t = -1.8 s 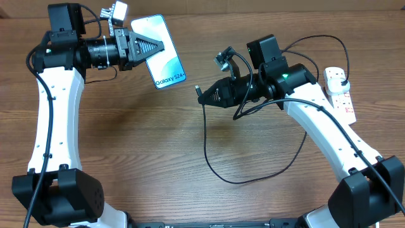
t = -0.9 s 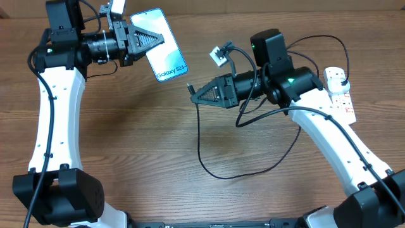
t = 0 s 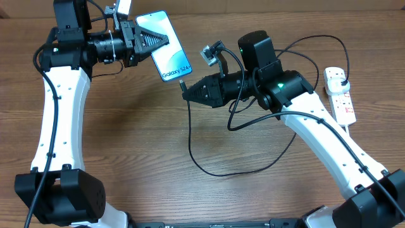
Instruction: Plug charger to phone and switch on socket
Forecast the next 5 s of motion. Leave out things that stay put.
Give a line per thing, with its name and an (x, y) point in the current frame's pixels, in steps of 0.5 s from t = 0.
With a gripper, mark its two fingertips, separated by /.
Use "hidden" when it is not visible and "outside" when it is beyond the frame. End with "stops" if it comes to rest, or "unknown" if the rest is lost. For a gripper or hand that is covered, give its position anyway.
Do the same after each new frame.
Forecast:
Galaxy S24+ phone: (164, 46) (164, 47) (164, 48) (164, 51) (163, 50) (163, 50) (165, 51) (168, 52) (171, 53) stops
robot's left gripper: (167, 40)/(167, 40) (166, 40)/(167, 40) (167, 42)/(167, 42) (167, 44)/(167, 44) (165, 44)/(165, 44) (165, 44)/(165, 44) (168, 45)/(168, 45) (171, 46)/(171, 46) (172, 46)/(172, 46) (175, 47)/(175, 47) (176, 47)/(176, 47)

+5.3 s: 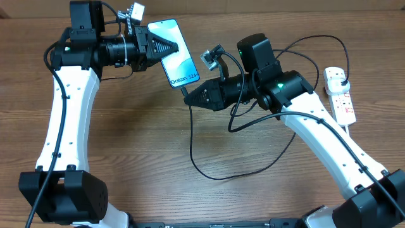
robot's right gripper: (188, 101)/(188, 101) (188, 101)/(188, 101) (190, 100)/(190, 100) (190, 99)/(190, 99) (189, 98)/(189, 98) (189, 97)/(189, 97) (191, 96)/(191, 96) (191, 96)/(191, 96) (193, 95)/(193, 95) stops

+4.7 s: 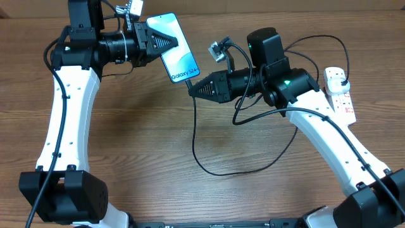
Galaxy S24+ phone: (173, 47) (178, 61) (179, 80) (178, 93) (176, 99) (174, 105) (173, 109) (172, 110) (169, 110) stops
black charger cable plug: (189, 84) (192, 97) (186, 114) (181, 124) (179, 127) (177, 131) (176, 134) (175, 135) (172, 136) stops
robot's left gripper: (177, 43)/(177, 43) (185, 51)/(185, 51) (180, 80)/(180, 80) (181, 91)/(181, 91) (176, 96)/(176, 96) (174, 105)/(174, 105) (173, 105)/(174, 105) (171, 107)/(174, 106) (166, 110)/(172, 107) (163, 112)/(171, 108) (160, 113)/(171, 109)
robot's right gripper: (192, 91)/(192, 91) (194, 93)/(198, 93) (205, 97)/(218, 97) (215, 100)/(233, 100) (215, 99)/(234, 99) (216, 100)/(235, 100) stops

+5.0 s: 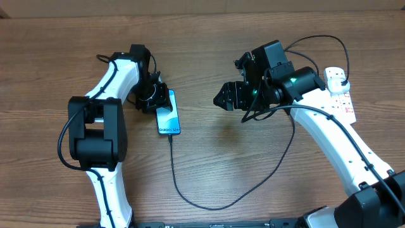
robot's left gripper: (160, 113)/(171, 109) (158, 113)/(169, 110) (155, 114)/(168, 110) (153, 114)/(167, 111) (153, 115)/(166, 111) (145, 92)/(160, 88) (126, 74)/(147, 72) (114, 82)/(151, 78) stops
robot's right gripper: (217, 103)/(236, 103) (217, 103)/(236, 103) (218, 104)/(237, 104) (218, 104)/(237, 104) (218, 104)/(237, 104) (218, 104)/(237, 104) (218, 106)/(237, 106) (219, 107)/(238, 106) (249, 80)/(267, 82) (317, 56)/(317, 56) (366, 65)/(366, 65)

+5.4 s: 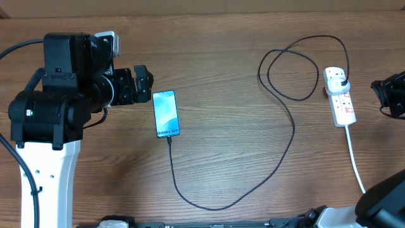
robot's right gripper: (374, 84)/(374, 84) (364, 88)/(364, 88) (356, 94)/(356, 94) (353, 95)/(353, 95) (350, 95)/(350, 95) stops

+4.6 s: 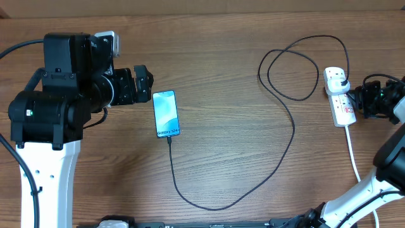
robot's right gripper: (347, 94)/(347, 94) (347, 94)/(347, 94) (341, 96)/(341, 96) (343, 100)/(343, 100) (383, 79)/(383, 79) (322, 79)/(322, 79) (285, 97)/(321, 101) (291, 91)/(329, 95) (297, 77)/(335, 76) (299, 120)/(333, 119) (290, 128)/(321, 127)

